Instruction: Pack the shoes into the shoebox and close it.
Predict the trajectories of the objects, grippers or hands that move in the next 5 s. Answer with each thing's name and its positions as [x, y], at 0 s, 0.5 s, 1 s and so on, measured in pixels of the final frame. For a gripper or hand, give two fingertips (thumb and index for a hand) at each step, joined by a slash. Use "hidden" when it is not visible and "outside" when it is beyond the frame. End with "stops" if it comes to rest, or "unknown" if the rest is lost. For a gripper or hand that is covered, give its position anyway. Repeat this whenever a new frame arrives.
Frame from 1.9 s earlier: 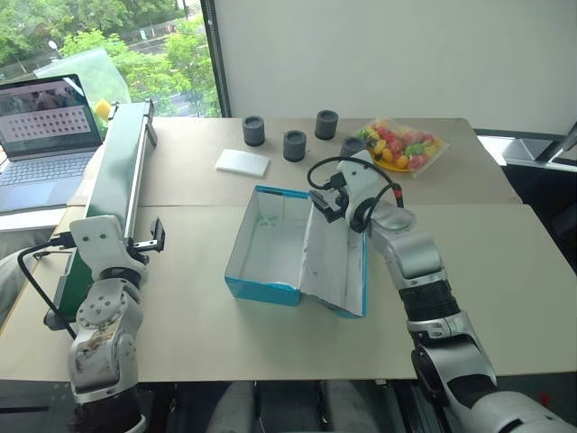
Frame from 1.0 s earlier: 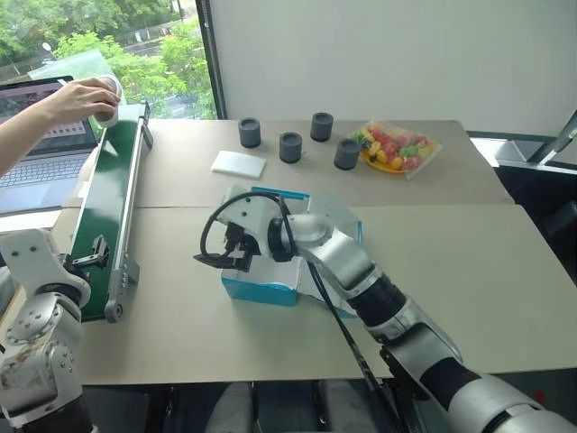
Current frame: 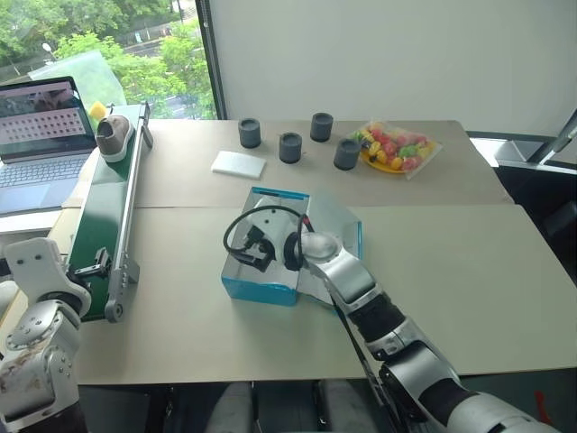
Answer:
grey sneaker with white sole: [114, 138] [109, 160] [103, 182] [95, 211] [87, 239] [75, 247] [172, 192] [220, 175] [231, 175] [230, 171] [225, 160]
left gripper: [41, 252]/[105, 248] [54, 255]/[117, 252] [52, 261]/[114, 258] [50, 266]/[112, 263] [55, 266]/[104, 268] [59, 260]/[93, 267] [156, 213]/[183, 217] [207, 199]/[231, 202] [218, 198]/[242, 201] [218, 197]/[242, 200] [196, 198]/[252, 207]
right gripper: [228, 253]/[250, 227] [212, 268]/[229, 232] [212, 276]/[227, 239] [212, 277]/[228, 241] [214, 273]/[230, 238] [216, 263]/[234, 228] [234, 209]/[245, 208] [236, 172]/[251, 190] [229, 161]/[251, 185] [233, 165]/[248, 180] [231, 158]/[243, 171]

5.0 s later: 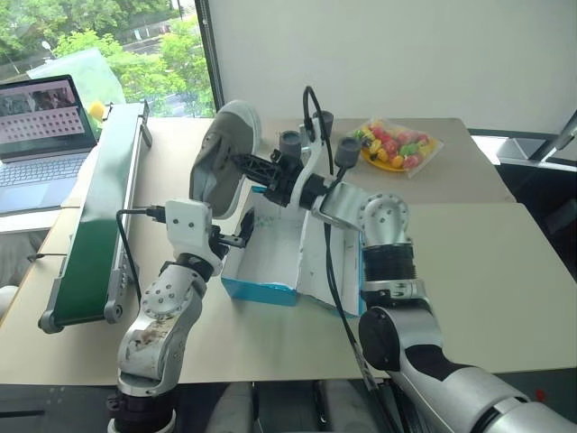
grey sneaker with white sole: [225, 160] [250, 185] [268, 212] [278, 232] [288, 253] [278, 251] stops
grey sneaker with white sole: hidden hidden hidden hidden hidden hidden hidden [23, 122] [99, 114] [115, 126] [109, 147]
left gripper: [196, 198]/[252, 207] [183, 239]/[219, 267] [179, 244]/[203, 281] [189, 241]/[210, 279] [198, 239]/[217, 278] [137, 242]/[173, 262] [61, 245]/[116, 244] [56, 247]/[112, 244] [58, 246]/[114, 244] [61, 245]/[117, 243] [62, 243]/[118, 242]
right gripper: [231, 158]/[243, 171] [258, 182]/[265, 191] [273, 204]/[278, 211] [274, 217]/[280, 223] [275, 230]/[282, 235] [251, 246]/[263, 226] [236, 280]/[244, 237] [229, 277]/[240, 238] [231, 264]/[246, 229] [231, 255]/[249, 222] [226, 249]/[248, 218]
human hand: outside outside outside outside outside outside outside [18, 115]/[32, 110] [90, 101]/[101, 92] outside outside

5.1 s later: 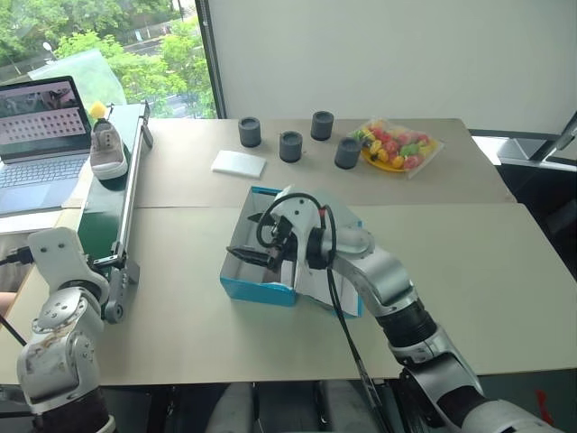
grey sneaker with white sole: [108, 152] [103, 175] [95, 203] [91, 229] [95, 236] [85, 191] [238, 165] [256, 174] [261, 178] [257, 193] [251, 219]
left gripper: [62, 243]/[118, 242] [63, 247]/[118, 246] [65, 250]/[121, 249] [68, 254]/[122, 255] [72, 258]/[112, 262] [68, 228]/[106, 226] [207, 209]/[243, 209] [224, 213]/[261, 218] [228, 216]/[267, 223] [218, 223]/[253, 244] [205, 233]/[229, 271]
right gripper: [225, 248]/[247, 217] [229, 244]/[252, 216] [231, 241]/[255, 215] [232, 239]/[256, 214] [232, 235]/[256, 210] [230, 229]/[255, 205] [243, 181]/[252, 189] [245, 179]/[257, 189] [250, 179]/[261, 188] [249, 192]/[259, 195] [244, 217]/[254, 210]
human hand: outside outside outside [18, 292]/[14, 301] [13, 305]/[7, 313] outside [22, 268]/[27, 273] outside outside outside outside

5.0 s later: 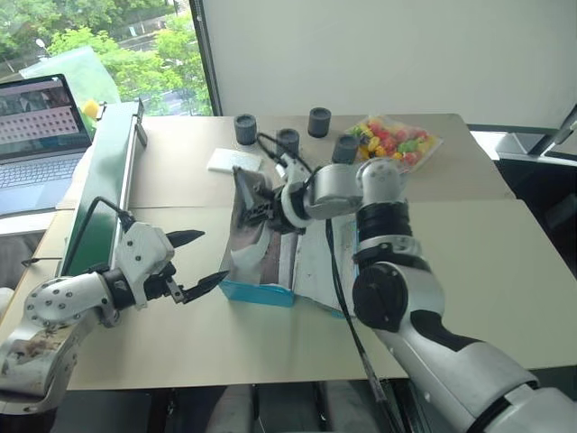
grey sneaker with white sole: [279, 252] [274, 252] [266, 253] [266, 252] [271, 250] [272, 249] [282, 248] [297, 246] [288, 243] hidden hidden
grey sneaker with white sole: [251, 219] [262, 240] [253, 242] [244, 239] [248, 237] [250, 237] [259, 238] [271, 240] [260, 238] hidden hidden
blue shoebox with hinged lid: [292, 250] [286, 250] [278, 252] [278, 249] [283, 248] [284, 247] [296, 244] [314, 240] [305, 226] [281, 238] [278, 242]
left gripper: [205, 233]/[229, 271] [193, 235]/[218, 276] [183, 240]/[208, 278] [186, 236]/[211, 275] [187, 233]/[212, 270] [192, 232]/[216, 269] [200, 230]/[221, 266] [205, 229]/[225, 265] [206, 228]/[228, 264] [188, 227]/[215, 261] [188, 234]/[216, 268]
right gripper: [244, 217]/[254, 210] [255, 241]/[263, 234] [245, 243]/[253, 235] [220, 221]/[232, 213] [253, 217]/[263, 212] [297, 307]/[308, 297] [324, 306]/[335, 299] [357, 275]/[368, 271] [363, 235]/[375, 229] [258, 197]/[276, 192] [240, 221]/[253, 229]

